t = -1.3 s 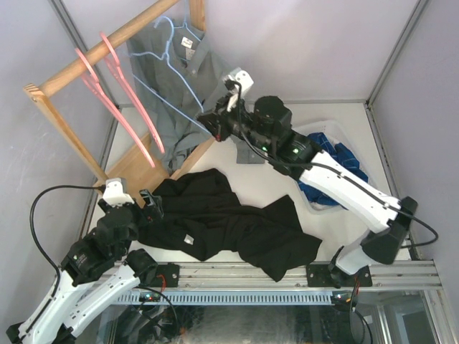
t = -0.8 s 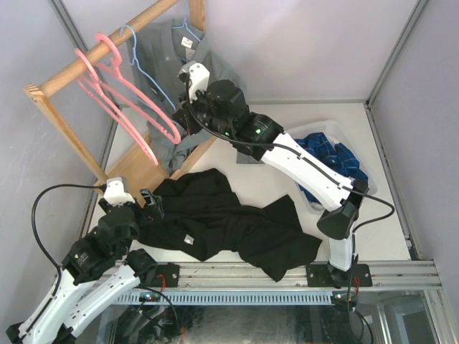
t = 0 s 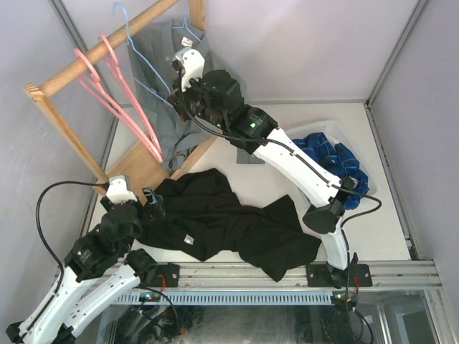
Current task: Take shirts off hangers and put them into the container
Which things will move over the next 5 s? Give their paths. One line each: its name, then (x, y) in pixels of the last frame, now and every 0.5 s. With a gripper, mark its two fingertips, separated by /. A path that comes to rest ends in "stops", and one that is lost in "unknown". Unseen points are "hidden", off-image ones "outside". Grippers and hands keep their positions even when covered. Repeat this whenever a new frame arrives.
light blue wire hanger: (148, 67) (154, 80) (158, 85) stops
black shirt: (228, 223) (228, 223) (228, 223) (228, 223) (228, 223) (229, 221) (235, 215) (244, 214) (247, 218) (247, 219) (254, 220)
robot's right gripper: (168, 98)/(169, 98) (174, 113)/(175, 112) (208, 140)/(225, 128) (206, 233)/(216, 214) (197, 236)/(210, 213) (214, 228)/(217, 224) (223, 185)/(223, 184) (262, 196)/(264, 195) (233, 213)/(255, 205) (228, 230)/(248, 217) (252, 213)/(253, 212)

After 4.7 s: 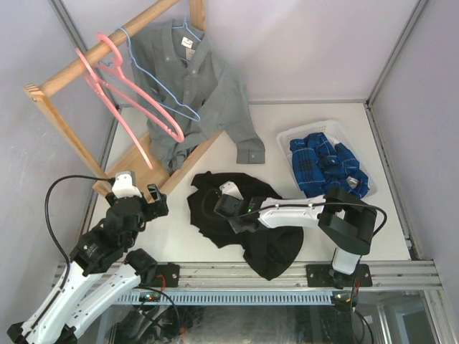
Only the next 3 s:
black shirt: (247, 220) (262, 212) (283, 173) (314, 163) (314, 170) (315, 177) (316, 184)
robot's right gripper: (238, 224)/(245, 220) (255, 187)/(256, 186) (290, 144)/(291, 144) (343, 121)/(345, 122) (317, 165)/(318, 166) (313, 159)/(322, 162) (302, 141)/(319, 143)

